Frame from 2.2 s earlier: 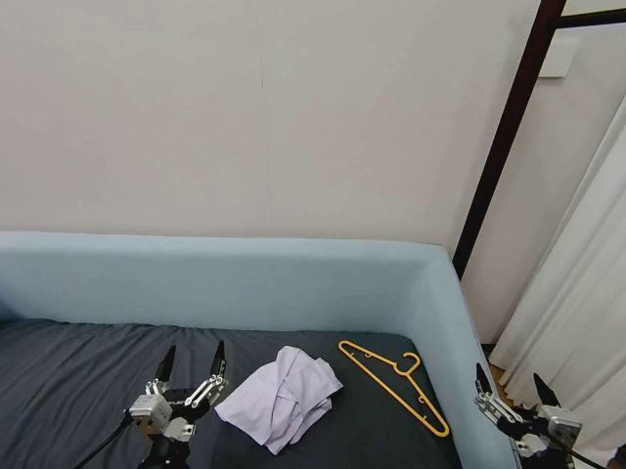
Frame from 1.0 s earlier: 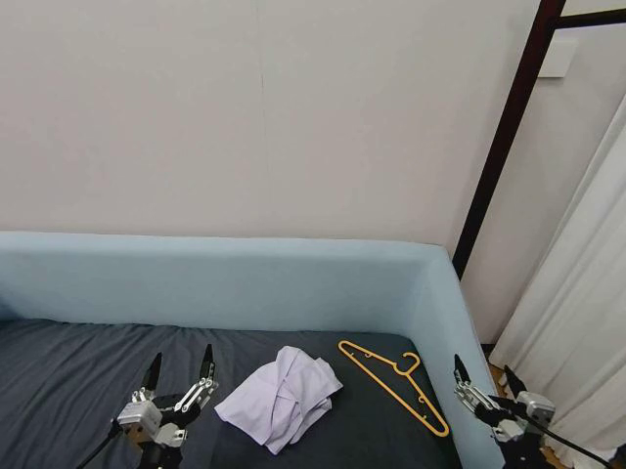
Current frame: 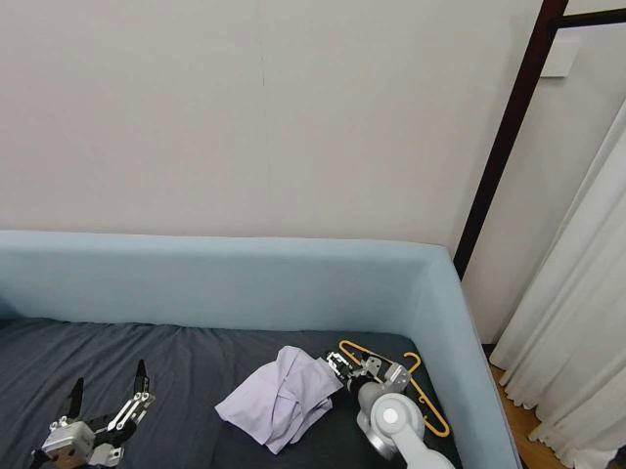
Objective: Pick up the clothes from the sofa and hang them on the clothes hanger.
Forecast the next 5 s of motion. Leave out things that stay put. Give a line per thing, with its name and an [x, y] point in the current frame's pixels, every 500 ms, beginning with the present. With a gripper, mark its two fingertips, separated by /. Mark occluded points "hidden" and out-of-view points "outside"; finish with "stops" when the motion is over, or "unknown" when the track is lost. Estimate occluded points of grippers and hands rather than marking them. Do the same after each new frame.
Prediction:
lavender shirt: [281, 398] [281, 398] [281, 398] [280, 397] [284, 385] [305, 349] [326, 356] [346, 377] [356, 404] stops
robot's left gripper: [82, 382]/[138, 364] [68, 379]/[127, 361] [73, 382]/[130, 363] [74, 383]/[130, 363] [80, 381]/[136, 362] [85, 377]/[140, 358] [86, 378]/[140, 357] [77, 381]/[132, 360] [83, 379]/[137, 359] [90, 373]/[143, 354] [94, 372]/[145, 354]
robot's right gripper: [350, 375]/[329, 354] [334, 390]/[314, 369] [335, 389]/[321, 374] [329, 369]/[325, 366] [332, 323]/[332, 323] [361, 221]/[361, 221] [334, 154]/[334, 154] [287, 326]/[287, 326] [281, 374]/[271, 376] [291, 367]/[267, 381] [305, 418]/[274, 435]

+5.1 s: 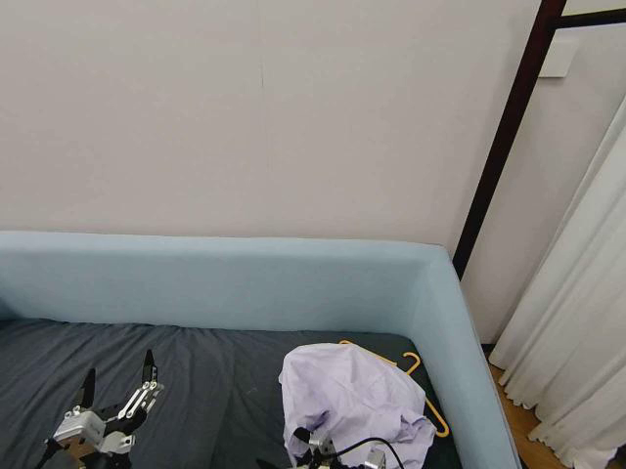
lavender shirt: [355, 406] [355, 406] [355, 406] [355, 406] [355, 406] [355, 406] [355, 405] [329, 394] [313, 358] [322, 305] [331, 377]
robot's left gripper: [94, 372]/[146, 354] [95, 371]/[147, 352] [94, 370]/[146, 350] [92, 369]/[145, 350] [91, 369]/[144, 349] [90, 366]/[144, 347] [88, 368]/[141, 348] [90, 367]/[143, 347] [84, 366]/[138, 346] [80, 366]/[135, 345] [76, 368]/[132, 346]
robot's right gripper: [289, 428]/[262, 455] [322, 442]/outside [342, 466]/outside [394, 429]/[365, 450] [374, 430]/[354, 464] [382, 442]/[371, 467] [366, 444]/[364, 450] [334, 405]/[334, 405] [339, 277]/[338, 277] [348, 185]/[348, 185] [331, 272]/[330, 272]

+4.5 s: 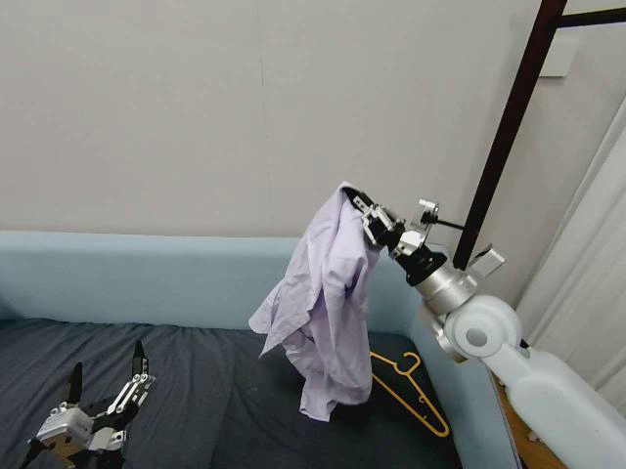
lavender shirt: [322, 305] [331, 377] [325, 391] [325, 390] [325, 389] [325, 389] [325, 389] [324, 389] [317, 385] [314, 382] [331, 384]
robot's left gripper: [80, 366]/[135, 345] [76, 368]/[132, 346] [80, 370]/[135, 349] [82, 373]/[137, 351] [71, 377]/[127, 354] [75, 371]/[131, 349] [76, 367]/[132, 346] [78, 367]/[134, 346] [80, 363]/[135, 343] [84, 360]/[137, 341] [88, 358]/[140, 339]
robot's right gripper: [348, 185]/[348, 185] [331, 272]/[330, 272] [342, 293]/[331, 295] [336, 330]/[309, 340] [319, 368]/[291, 388] [316, 402]/[292, 419] [319, 413]/[309, 420] [317, 415]/[317, 416] [297, 373]/[297, 373] [348, 281]/[348, 281] [397, 361]/[394, 360]

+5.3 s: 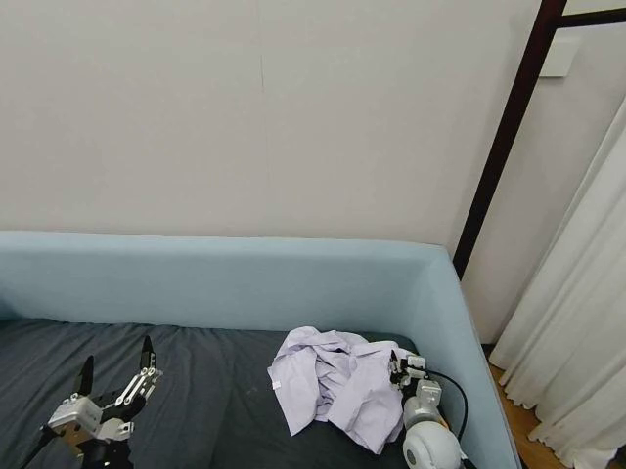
lavender shirt: [341, 385] [350, 382] [346, 394] [352, 396] [353, 396] [353, 396] [354, 396] [355, 396] [353, 389] [350, 378] [347, 366]
robot's left gripper: [92, 359]/[144, 340] [93, 360]/[146, 340] [91, 359]/[144, 339] [88, 358]/[142, 338] [112, 352]/[164, 338] [107, 356]/[160, 341] [96, 357]/[151, 340] [100, 357]/[155, 340] [105, 357]/[159, 340] stops
robot's right gripper: [408, 355]/[394, 352] [431, 351]/[398, 348] [417, 398]/[380, 393] [405, 343]/[372, 335] [394, 354]/[363, 348] [382, 350]/[353, 339] [386, 351]/[357, 346] [393, 358]/[367, 355] [395, 360]/[386, 359] [390, 360]/[390, 360] [386, 289]/[386, 289]

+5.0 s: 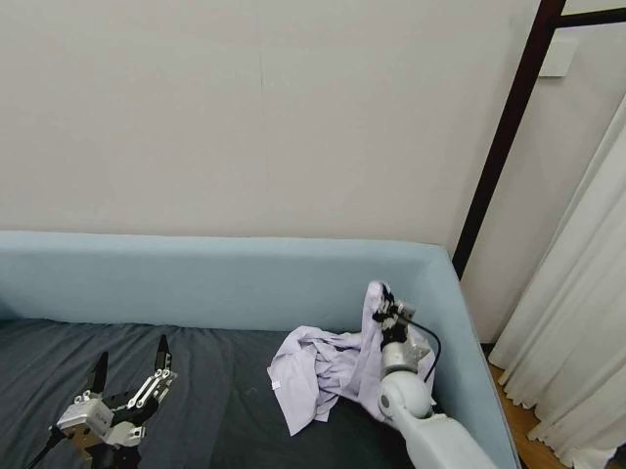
lavender shirt: [347, 366] [337, 308] [326, 279] [297, 313] [279, 317] [261, 322] [262, 327] [261, 332] [267, 328] [232, 314] [223, 293]
robot's left gripper: [107, 356]/[160, 339] [106, 355]/[159, 338] [113, 355]/[163, 338] [167, 313]/[205, 319] [192, 309]/[225, 322] [197, 316]/[228, 329] [220, 313]/[246, 323] [229, 319]/[238, 323] [214, 304]/[215, 304] [140, 222]/[141, 222] [83, 163]/[83, 163]
robot's right gripper: [386, 289]/[386, 289] [382, 191]/[382, 191] [346, 142]/[346, 142] [311, 166]/[311, 166] [271, 166]/[271, 166] [237, 168]/[237, 168] [235, 181]/[235, 181] [250, 184]/[250, 184] [273, 191]/[273, 191] [308, 202]/[308, 202] [325, 180]/[325, 180]

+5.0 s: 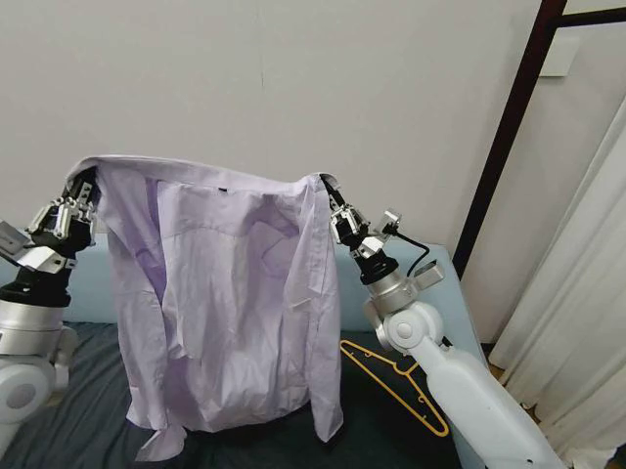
lavender shirt: [223, 293] [228, 250] [259, 358] [262, 387] [257, 398] stops
orange clothes hanger: [395, 384] [395, 384] [395, 384] [395, 384] [395, 384] [395, 384] [395, 384] [395, 384] [397, 381] [384, 343] [365, 296]
robot's left gripper: [83, 163]/[83, 163] [51, 111]/[52, 111] [173, 260]/[173, 260] [190, 285]/[191, 285] [193, 283]/[193, 283] [191, 278]/[192, 278] [191, 278]/[192, 278] stops
robot's right gripper: [325, 180]/[325, 180] [348, 99]/[348, 99] [313, 264]/[313, 264] [334, 309]/[330, 310] [402, 355]/[380, 353] [425, 369]/[397, 374] [430, 382]/[403, 387] [424, 384]/[407, 387] [418, 384]/[417, 384] [408, 347]/[407, 347] [393, 307]/[392, 308]

